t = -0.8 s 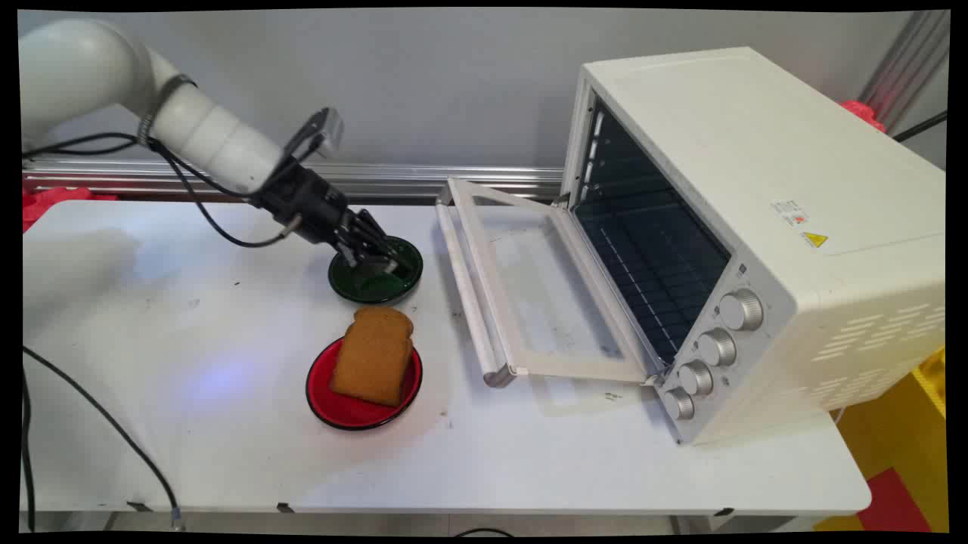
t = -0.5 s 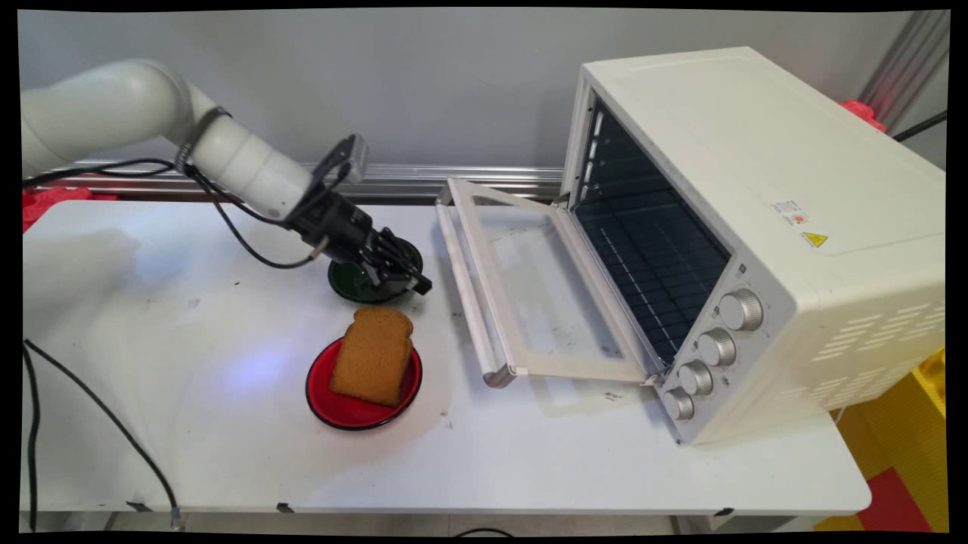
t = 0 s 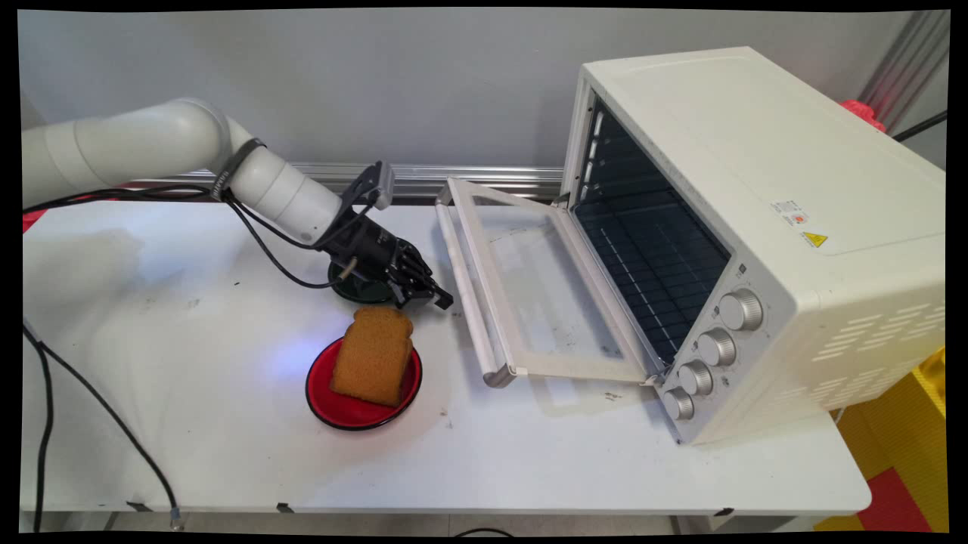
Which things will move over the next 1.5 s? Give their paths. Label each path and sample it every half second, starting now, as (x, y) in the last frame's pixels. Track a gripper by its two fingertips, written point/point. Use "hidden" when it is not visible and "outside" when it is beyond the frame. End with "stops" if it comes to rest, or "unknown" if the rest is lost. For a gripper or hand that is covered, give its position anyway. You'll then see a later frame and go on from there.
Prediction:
white oven door with glass window: (535, 283) (535, 283) (545, 270) (555, 258)
black robot gripper: (445, 305)/(449, 299) (465, 305)/(468, 298) (486, 282)/(489, 275) (507, 258)/(508, 252)

